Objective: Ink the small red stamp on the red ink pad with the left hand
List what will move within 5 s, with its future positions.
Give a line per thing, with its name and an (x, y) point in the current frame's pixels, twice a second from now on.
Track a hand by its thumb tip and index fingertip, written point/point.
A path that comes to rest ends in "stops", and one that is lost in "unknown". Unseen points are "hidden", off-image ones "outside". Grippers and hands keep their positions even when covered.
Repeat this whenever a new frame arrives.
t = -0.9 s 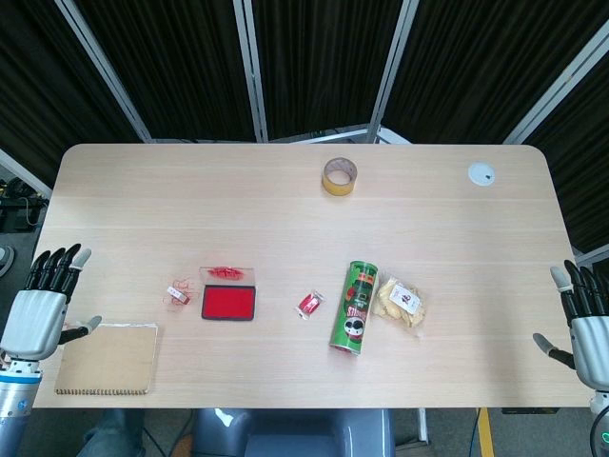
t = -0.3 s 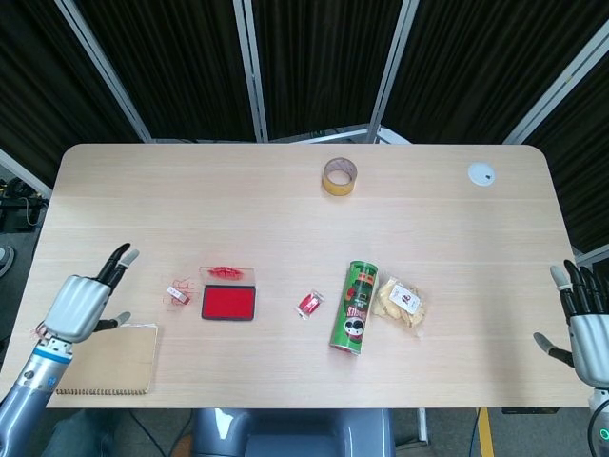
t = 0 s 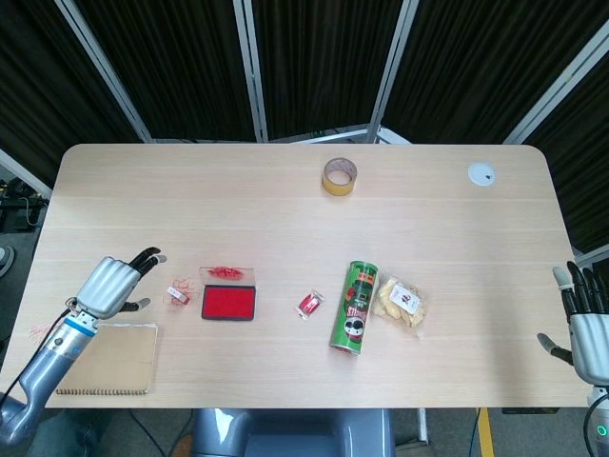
small red stamp: (178, 295) (178, 295) (178, 295) (179, 295) (182, 294) (205, 295) (221, 298) (223, 300) (222, 300) (215, 294) (180, 287)
left robot hand: (148, 301)/(165, 258) (171, 303)/(186, 279) (174, 301)/(185, 282) (176, 299)/(186, 284) (179, 297)/(187, 284) (203, 298)/(210, 285) (221, 302)/(228, 288) (223, 303)/(230, 290) (222, 304)/(229, 291) (214, 298)/(221, 284) (179, 291)/(185, 278)

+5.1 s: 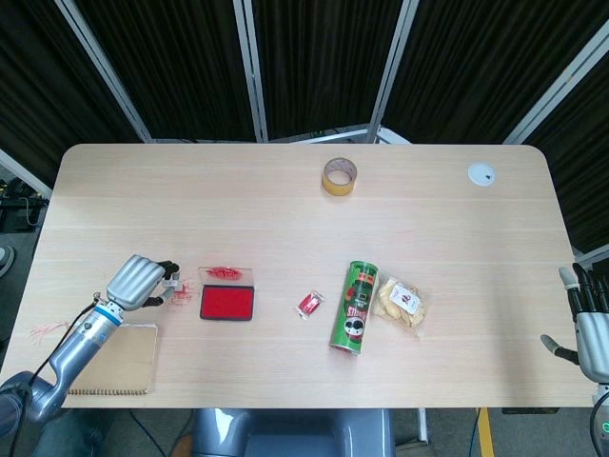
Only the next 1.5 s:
left robot hand: (171, 289)/(176, 277) (170, 293)/(176, 281) (171, 299)/(182, 275) (158, 296)/(167, 251)

